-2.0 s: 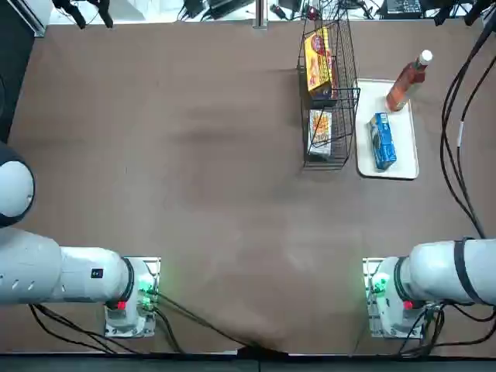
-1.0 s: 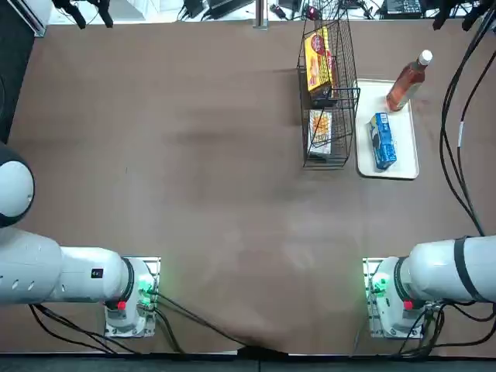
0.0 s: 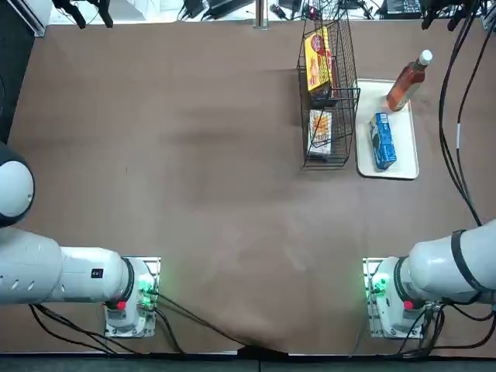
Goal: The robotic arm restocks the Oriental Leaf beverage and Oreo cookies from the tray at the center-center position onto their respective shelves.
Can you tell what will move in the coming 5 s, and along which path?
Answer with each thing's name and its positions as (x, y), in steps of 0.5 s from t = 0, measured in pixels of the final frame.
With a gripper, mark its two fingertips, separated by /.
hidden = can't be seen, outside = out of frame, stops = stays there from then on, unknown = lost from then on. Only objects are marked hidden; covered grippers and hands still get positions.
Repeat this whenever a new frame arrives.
right gripper: (425, 28)/(450, 29) (423, 31)/(448, 30) (417, 35)/(439, 34) (414, 51)/(436, 49) (413, 58)/(434, 56) (412, 62)/(432, 60) (411, 65)/(430, 63) (410, 67)/(428, 66) (411, 66)/(428, 64) (412, 64)/(428, 62) (414, 59)/(428, 59)

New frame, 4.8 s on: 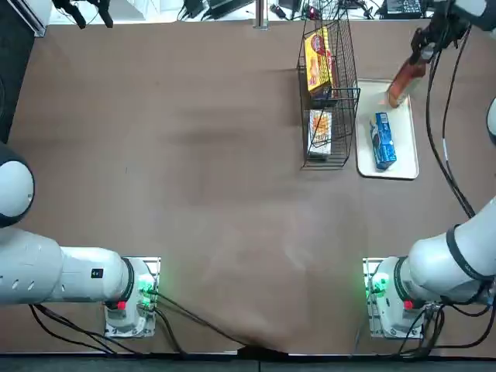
amber tea bottle with white cap: (408, 78) (407, 69) (405, 61) (404, 52) (400, 50) (393, 55) (381, 57) (368, 67) (360, 73) (350, 78) (346, 81)
right gripper: (412, 63)/(428, 61) (416, 50)/(430, 54) (420, 38)/(432, 47) (424, 26)/(434, 40) (423, 23)/(433, 38) (415, 28)/(425, 44) (402, 31)/(412, 47) (387, 40)/(399, 56) (381, 48)/(391, 64) (368, 54)/(380, 71) (362, 59)/(373, 75)

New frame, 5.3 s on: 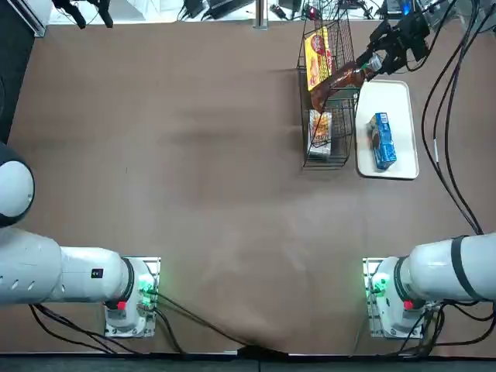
right gripper: (358, 62)/(368, 77) (353, 65)/(364, 79) (349, 67)/(361, 81) (349, 65)/(361, 81) (350, 60)/(364, 80) (352, 58)/(366, 78) (354, 60)/(369, 80) (357, 62)/(372, 82) (361, 63)/(375, 82) (365, 63)/(380, 81) (369, 52)/(384, 70)

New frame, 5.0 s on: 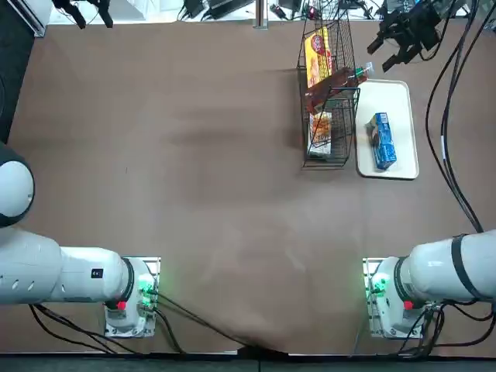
right gripper: (369, 52)/(384, 70) (379, 52)/(395, 67) (385, 68)/(403, 77) (389, 87)/(410, 90) (386, 104)/(406, 105) (382, 118)/(400, 119) (380, 121)/(398, 121) (377, 125)/(396, 125) (375, 128)/(394, 129) (374, 132)/(392, 133) (374, 142)/(390, 140)

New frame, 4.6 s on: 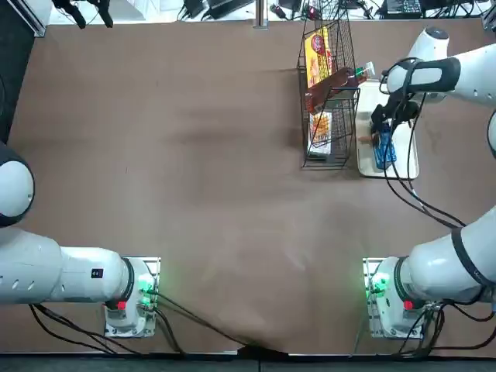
blue Oreo cookie box: (383, 141) (383, 141) (383, 141) (386, 135) (398, 107) (416, 66) (436, 29) (433, 7) (417, 2) (397, 2) (379, 2)
right gripper: (374, 133)/(391, 133) (374, 144)/(390, 142) (375, 145)/(391, 142) (378, 139)/(394, 136) (389, 112)/(407, 108) (407, 69)/(426, 66) (425, 33)/(447, 29) (423, 7)/(446, 3) outside outside outside

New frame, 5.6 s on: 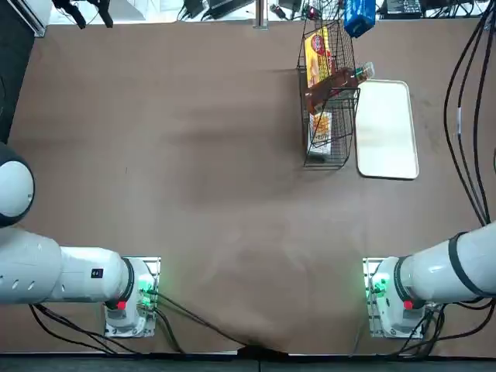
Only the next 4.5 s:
blue Oreo cookie box: (360, 4) (349, 11) (343, 16) (339, 26) (336, 33) stops
right gripper: outside (335, 12)/(357, 11) (334, 13)/(356, 14) (329, 10)/(355, 19) (326, 5)/(354, 21) outside (396, 3)/(426, 5) (407, 6)/(438, 10) (417, 14)/(447, 17) (423, 23)/(452, 24)

